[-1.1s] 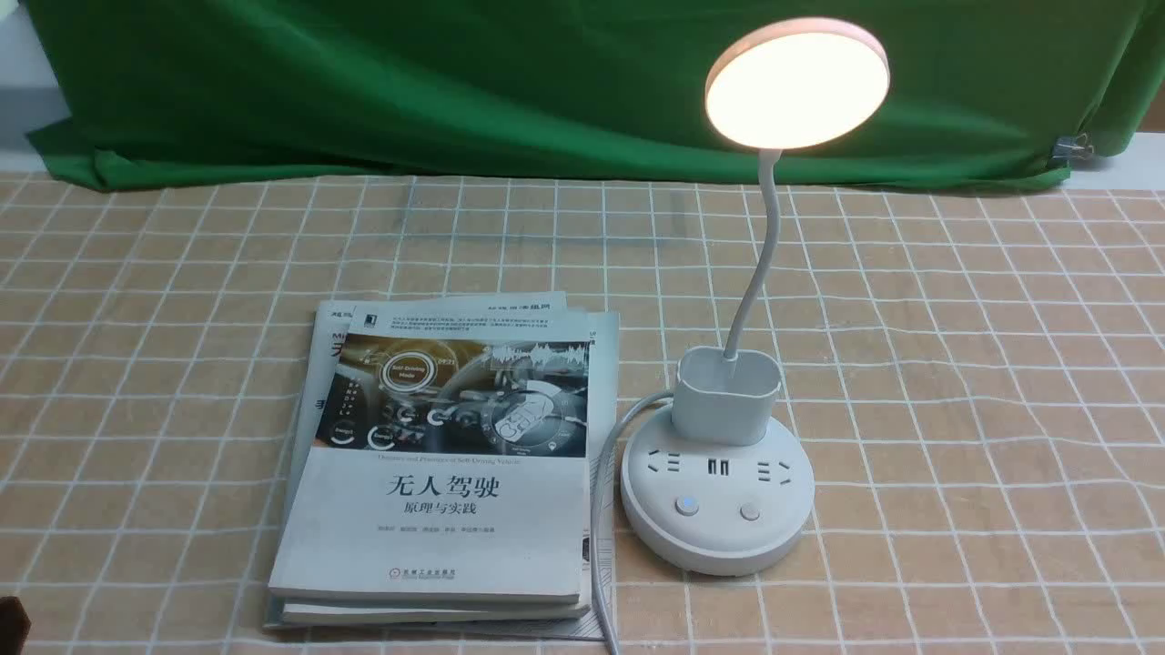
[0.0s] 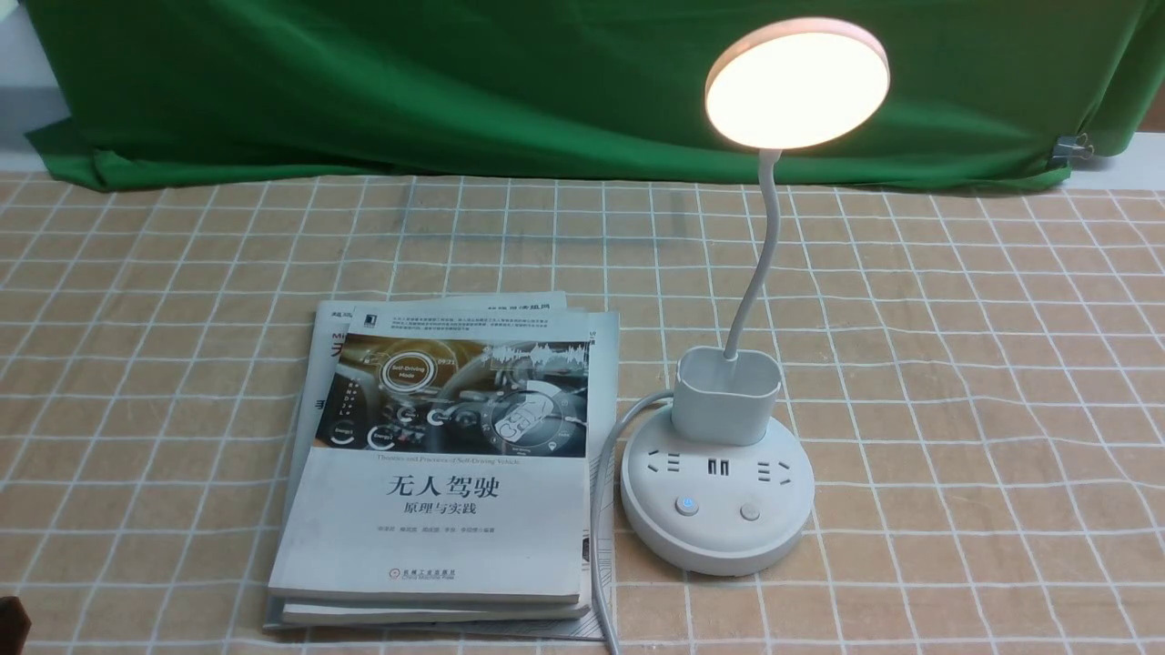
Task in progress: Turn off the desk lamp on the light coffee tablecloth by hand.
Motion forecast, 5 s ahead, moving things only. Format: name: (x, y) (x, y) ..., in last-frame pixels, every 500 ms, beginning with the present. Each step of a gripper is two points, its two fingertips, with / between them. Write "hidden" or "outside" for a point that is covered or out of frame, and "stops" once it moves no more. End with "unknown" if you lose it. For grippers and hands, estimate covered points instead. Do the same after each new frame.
robot's right gripper: outside outside outside (971, 502)/(976, 500) (754, 498)/(758, 495) (736, 511)/(741, 508) (741, 471)/(745, 469) (742, 512)/(746, 509) (746, 489)/(751, 487) (741, 509)/(748, 506) (836, 538)/(846, 533)

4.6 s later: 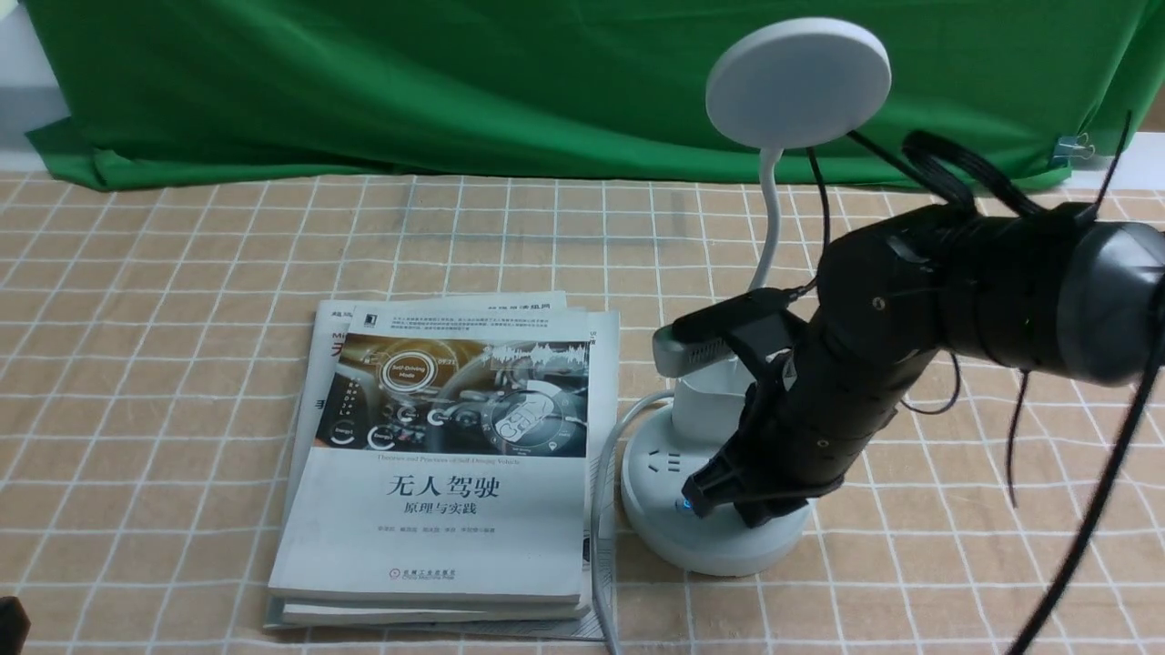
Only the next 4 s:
robot's right gripper: (747, 509)/(754, 506) (881, 576)/(892, 570) (952, 541)/(968, 531) (1151, 524)/(1157, 523) outside outside outside stops

